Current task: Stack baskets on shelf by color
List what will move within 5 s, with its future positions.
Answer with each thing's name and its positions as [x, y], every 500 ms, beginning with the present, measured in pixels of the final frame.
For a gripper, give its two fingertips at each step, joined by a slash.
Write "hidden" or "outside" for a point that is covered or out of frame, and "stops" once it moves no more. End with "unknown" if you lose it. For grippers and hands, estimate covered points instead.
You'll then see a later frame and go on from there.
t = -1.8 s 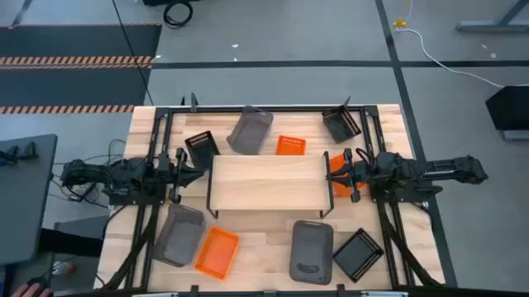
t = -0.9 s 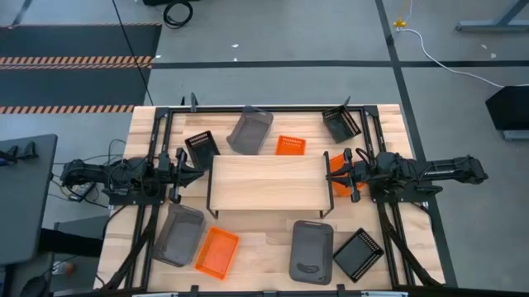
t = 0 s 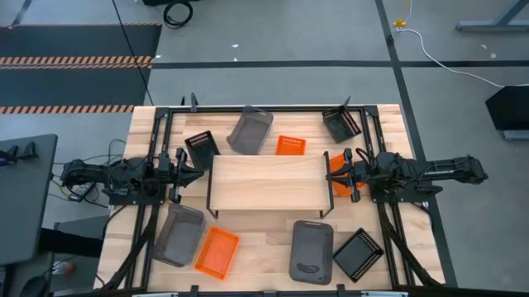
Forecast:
robot's left gripper: [204, 173]/[204, 174] [204, 173]/[204, 174] [204, 173]/[204, 174] [204, 173]/[204, 174] [204, 173]/[204, 174] [203, 172]/[203, 173] [203, 170]/[202, 171] [197, 162]/[197, 164] [206, 169]/[206, 170] stops
robot's right gripper: [325, 178]/[325, 176] [325, 178]/[325, 176] [325, 178]/[325, 176] [325, 178]/[325, 176] [325, 178]/[325, 176] [325, 165]/[325, 163] [325, 165]/[325, 163] [325, 164]/[325, 162] [325, 164]/[325, 162] [334, 151]/[337, 147] [340, 146]/[343, 142]

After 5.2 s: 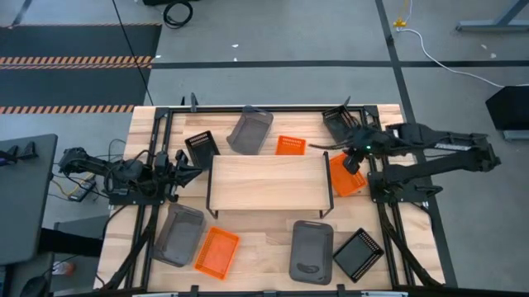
orange plastic basket: [345, 174] [345, 174] [345, 174] [345, 174] [345, 174] [345, 174] [345, 174] [346, 174] [347, 177] [350, 189] [350, 189]
robot's right gripper: [343, 153]/[346, 149] [353, 183]/[355, 178] [358, 191]/[358, 185] [356, 196]/[356, 191] [354, 202]/[353, 189] [353, 203]/[355, 190] [346, 201]/[348, 189] [342, 203]/[344, 190] [347, 206]/[349, 195] [350, 221]/[350, 212] [361, 212]/[360, 203]

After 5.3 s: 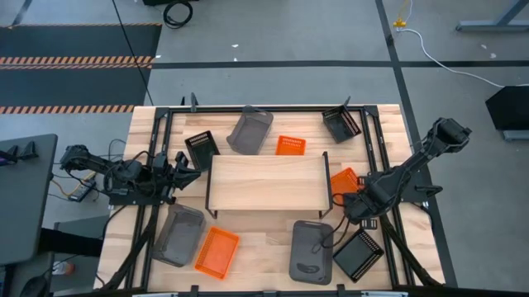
orange plastic basket: [350, 189] [358, 185] [350, 170] [340, 160] [315, 170] [312, 175] [303, 178] stops
robot's right gripper: [362, 209]/[362, 203] [368, 204]/[368, 203] [359, 188]/[359, 187] [348, 178]/[348, 177] [321, 188]/[321, 188] [321, 195]/[321, 194] [309, 201]/[309, 199] [308, 199]/[308, 197] [306, 200]/[307, 191] [311, 202]/[311, 193] [314, 205]/[315, 197]

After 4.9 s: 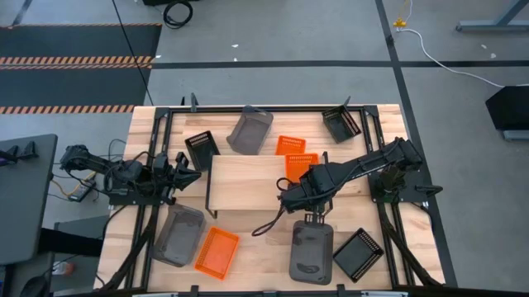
robot's left gripper: [201, 174]/[201, 176] [201, 174]/[201, 176] [201, 175]/[201, 177] [201, 175]/[201, 177] [201, 175]/[201, 177] [201, 175]/[200, 176] [205, 173]/[205, 174] [196, 164]/[196, 166] [187, 138]/[190, 143] [172, 114]/[179, 123] [195, 114]/[199, 118]
robot's right gripper: [313, 204]/[314, 196] [315, 209]/[318, 201] [310, 205]/[312, 196] [306, 192]/[307, 184] [317, 143]/[320, 135] [341, 122]/[344, 116] [346, 137]/[347, 131] [348, 143]/[349, 138] [341, 143]/[342, 133] [346, 149]/[346, 142] [344, 133]/[344, 133]

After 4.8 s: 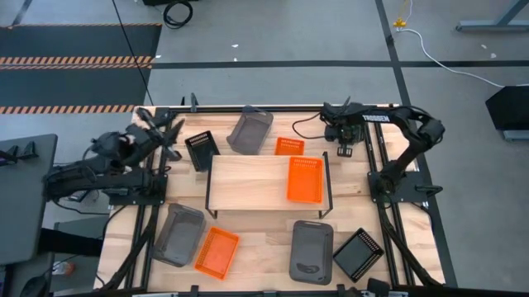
black plastic basket: [344, 126] [339, 107] [315, 116] [280, 154] [275, 166] [277, 168] [269, 169] [267, 169] [270, 175] stops
robot's left gripper: [183, 114]/[188, 120] [208, 119]/[210, 123] [209, 123]/[211, 127] [214, 139]/[215, 143] [217, 165]/[216, 169] stops
robot's right gripper: [346, 141]/[346, 141] [342, 116]/[342, 116] [301, 127]/[301, 127] [267, 183]/[267, 183] [262, 190]/[263, 189] [268, 193]/[269, 190] [263, 193]/[264, 184] [277, 178]/[279, 170] [277, 196]/[277, 187] [274, 196]/[274, 187] [276, 191]/[275, 182]

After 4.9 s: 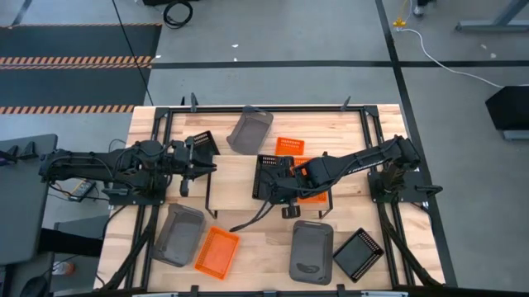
robot's left gripper: [217, 166]/[217, 169] [217, 166]/[217, 169] [217, 167]/[217, 170] [217, 167]/[217, 170] [217, 167]/[217, 170] [217, 167]/[217, 170] [217, 167]/[217, 170] [217, 167]/[217, 170] [217, 167]/[217, 170] [207, 200]/[206, 204] [225, 216]/[224, 219]
robot's right gripper: [276, 193]/[275, 184] [259, 196]/[259, 187] [263, 207]/[263, 198] [264, 205]/[264, 200] [266, 203]/[265, 201] [262, 205]/[262, 201] [254, 207]/[254, 202] [256, 206]/[256, 202] [261, 200]/[261, 195] [280, 212]/[280, 207] [296, 198]/[297, 193]

